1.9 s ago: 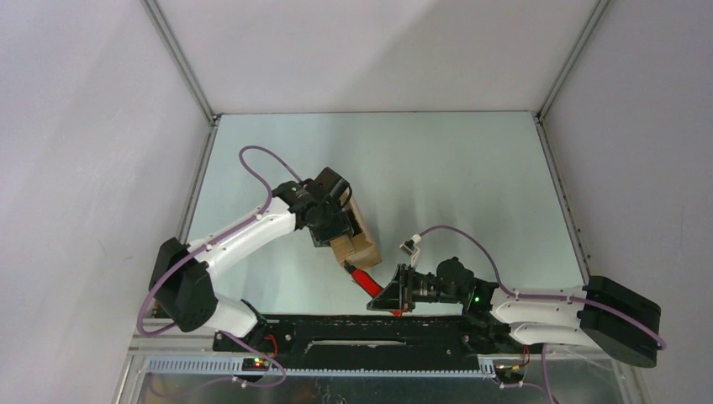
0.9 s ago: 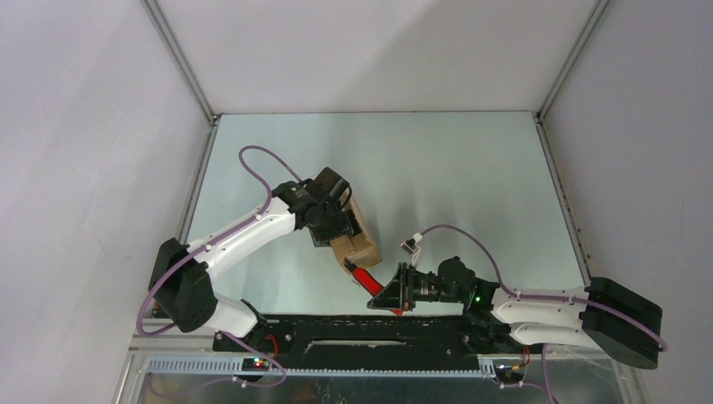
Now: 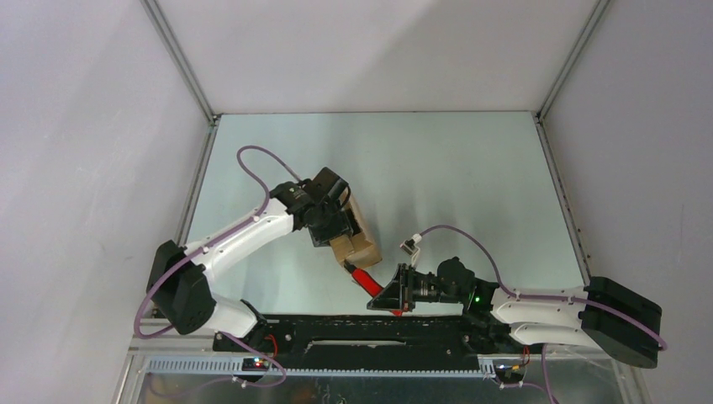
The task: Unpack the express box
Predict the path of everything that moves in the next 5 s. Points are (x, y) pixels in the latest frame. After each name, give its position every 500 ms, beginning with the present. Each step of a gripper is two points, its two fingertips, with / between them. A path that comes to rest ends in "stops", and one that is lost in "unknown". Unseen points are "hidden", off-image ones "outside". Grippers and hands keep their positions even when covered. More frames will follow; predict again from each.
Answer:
brown cardboard box: (351, 231) (350, 231) (349, 232) (349, 232) (350, 233) (351, 233) (350, 234) (340, 238) (333, 243) stops
red utility knife: (373, 288) (374, 288) (374, 288) (375, 288) (377, 286) (379, 282) (377, 281) (372, 281) (375, 264) (381, 251) (388, 242)
robot's left gripper: (333, 243)/(350, 236) (333, 245)/(349, 238) (332, 245)/(348, 238) (332, 247)/(348, 239) (336, 247)/(352, 239) (334, 248)/(351, 241) (332, 251)/(348, 244) (324, 254)/(339, 245) (318, 260)/(333, 250) (320, 260)/(334, 250) (309, 259)/(339, 242)
robot's right gripper: (367, 304)/(368, 305) (367, 304)/(369, 305) (368, 302)/(370, 303) (368, 302)/(370, 303) (370, 300)/(373, 301) (379, 288)/(381, 289) (374, 288)/(377, 289) (368, 288)/(371, 289) (376, 265)/(379, 267) (383, 253)/(386, 255) (390, 242)/(392, 243)

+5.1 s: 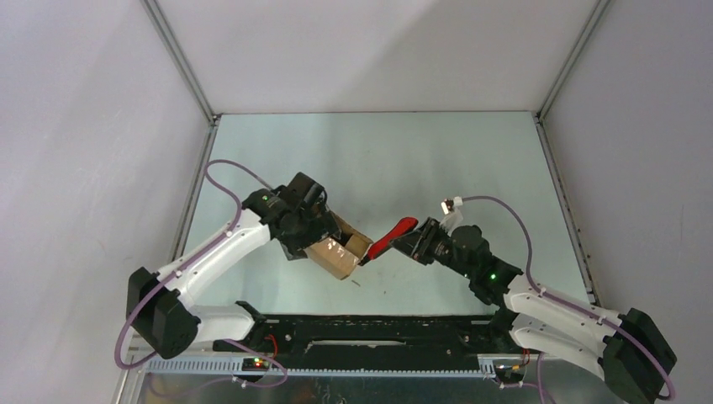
brown cardboard box: (334, 243) (338, 240) (340, 237) (343, 234) (346, 232) (348, 232) (350, 232) (346, 232) (338, 226) (323, 210) (319, 200)
red utility knife: (390, 239) (384, 237) (398, 233) (404, 238) stops
robot's left gripper: (308, 254)/(337, 237) (317, 245)/(330, 239) (322, 237)/(322, 237) (323, 232)/(323, 232) (326, 233)/(326, 233) (327, 232)/(327, 232) (319, 237)/(331, 232) (308, 234)/(323, 226) (314, 212)/(314, 212) (296, 189)/(296, 189) (318, 187)/(318, 187)
robot's right gripper: (390, 241)/(393, 242) (386, 239)/(388, 240) (404, 239)/(407, 240) (399, 235)/(416, 237) (370, 204)/(400, 201) (358, 214)/(378, 209) (371, 215)/(372, 215) (367, 217)/(367, 217) (363, 215)/(366, 215) (341, 202)/(341, 202) (326, 202)/(333, 202)

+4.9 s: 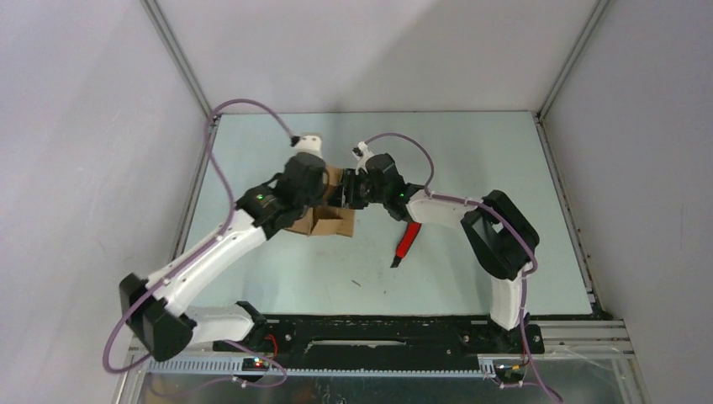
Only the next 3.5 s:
brown cardboard box: (321, 202) (312, 187) (314, 161) (316, 155) (315, 165) (308, 176) (300, 188) (292, 199)
robot's left gripper: (314, 187)/(314, 187) (309, 178)/(309, 178) (335, 167)/(335, 167) (348, 161)/(348, 161) (332, 157)/(332, 157) (286, 152)/(286, 152) (277, 177)/(280, 175) (255, 187)/(286, 173)
robot's right gripper: (326, 202)/(334, 202) (319, 194)/(327, 197) (314, 176)/(314, 177) (313, 164)/(312, 166) (324, 175)/(324, 177) (325, 182)/(331, 184) (332, 190)/(343, 191) (348, 199)/(363, 198)

